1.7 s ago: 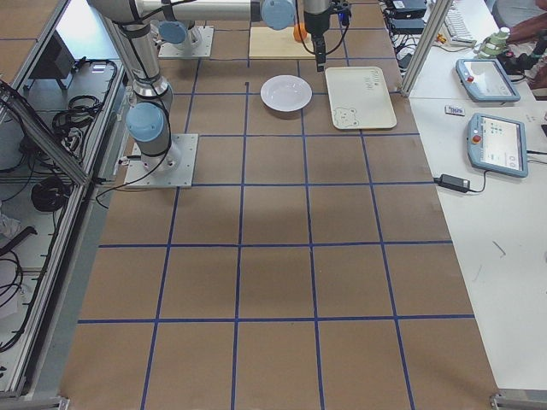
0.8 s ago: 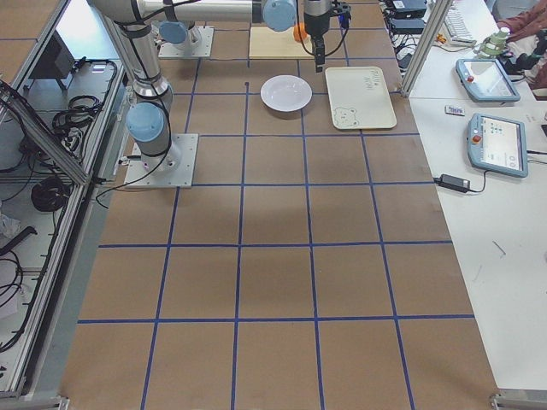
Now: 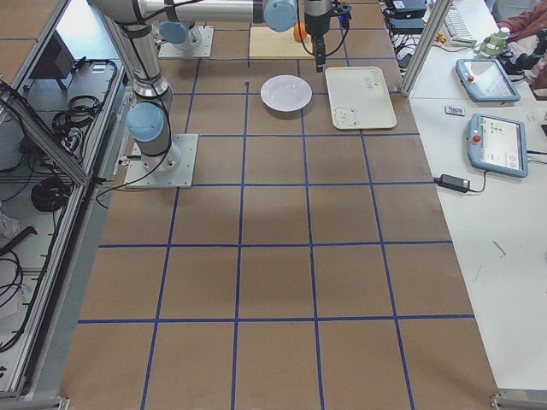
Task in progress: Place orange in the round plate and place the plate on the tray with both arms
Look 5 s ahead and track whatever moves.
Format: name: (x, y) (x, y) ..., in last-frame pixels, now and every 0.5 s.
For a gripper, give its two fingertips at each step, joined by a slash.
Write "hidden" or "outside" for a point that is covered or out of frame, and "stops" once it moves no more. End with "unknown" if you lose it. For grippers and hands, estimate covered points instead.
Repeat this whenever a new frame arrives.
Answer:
orange: (300, 32) (300, 32) (300, 32) (300, 32) (300, 31) hidden hidden hidden (293, 71) (291, 84) (290, 94)
robot's left gripper: outside outside outside (304, 8)/(307, 19) (295, 22)/(298, 32) (294, 29)/(297, 37) (300, 28)/(302, 34) (299, 42)/(302, 48) (281, 74)/(283, 81) (275, 83)/(278, 92) (290, 61)/(295, 72)

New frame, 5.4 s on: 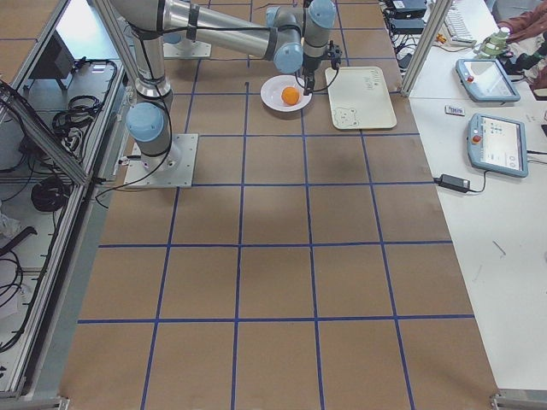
orange: (291, 96) (291, 96) (291, 96) (291, 96) (291, 95) (291, 94) (295, 89) (303, 80) (335, 68) (363, 62) (360, 71)
white round plate: (286, 93) (286, 93) (286, 93) (286, 93) (287, 93) (287, 92) (293, 89) (304, 84) (337, 76) (366, 73) (363, 81)
robot's left gripper: (305, 24)/(310, 34) outside outside outside stops
robot's right gripper: (306, 75)/(307, 94) (294, 94)/(295, 113) (283, 99)/(282, 118) (281, 104)/(279, 121) (282, 106)/(280, 118) (284, 105)/(283, 111) (288, 102)/(288, 104) (304, 95)/(303, 96) (340, 85)/(339, 86) (363, 86)/(362, 87) (361, 94)/(360, 95)

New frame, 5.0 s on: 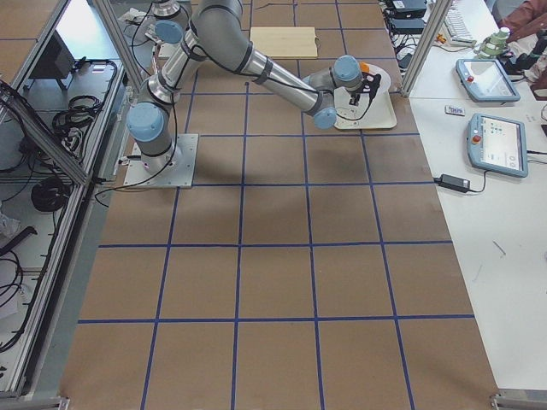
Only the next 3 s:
orange: (360, 71) hidden hidden hidden (356, 91) stops
robot's right gripper: (361, 94)/(360, 95) (362, 93)/(361, 98) (370, 89)/(366, 110) (371, 98)/(368, 118) (343, 75)/(342, 92) (329, 54)/(330, 71) (326, 57)/(327, 73)

